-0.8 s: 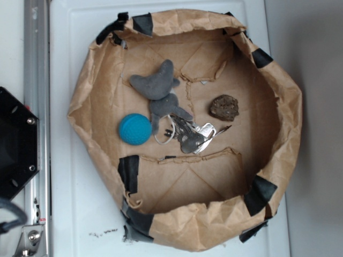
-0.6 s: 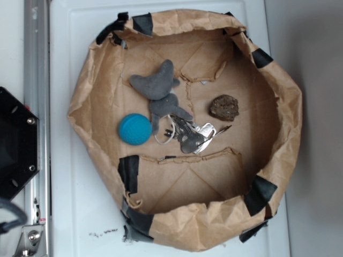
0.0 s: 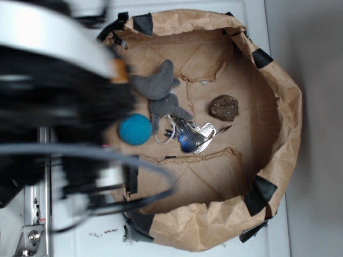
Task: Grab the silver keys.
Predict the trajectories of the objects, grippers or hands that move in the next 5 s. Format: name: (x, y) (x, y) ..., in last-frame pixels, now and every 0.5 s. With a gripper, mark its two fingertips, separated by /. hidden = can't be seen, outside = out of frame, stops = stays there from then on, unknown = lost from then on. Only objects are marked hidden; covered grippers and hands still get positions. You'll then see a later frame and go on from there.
black robot gripper: (110, 56)/(113, 176) (187, 72)/(187, 176) (197, 73)/(198, 167) (208, 74)/(209, 158) (204, 78)/(204, 159) (199, 83)/(198, 164) (200, 90)/(200, 169) (203, 98)/(200, 172) (206, 103)/(201, 171) (204, 110)/(200, 161) (199, 122)/(197, 146)

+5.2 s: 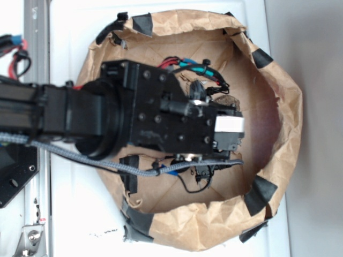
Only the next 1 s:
black robot gripper: (197, 128)/(196, 140) (184, 126)/(182, 139) (182, 123)/(180, 138)

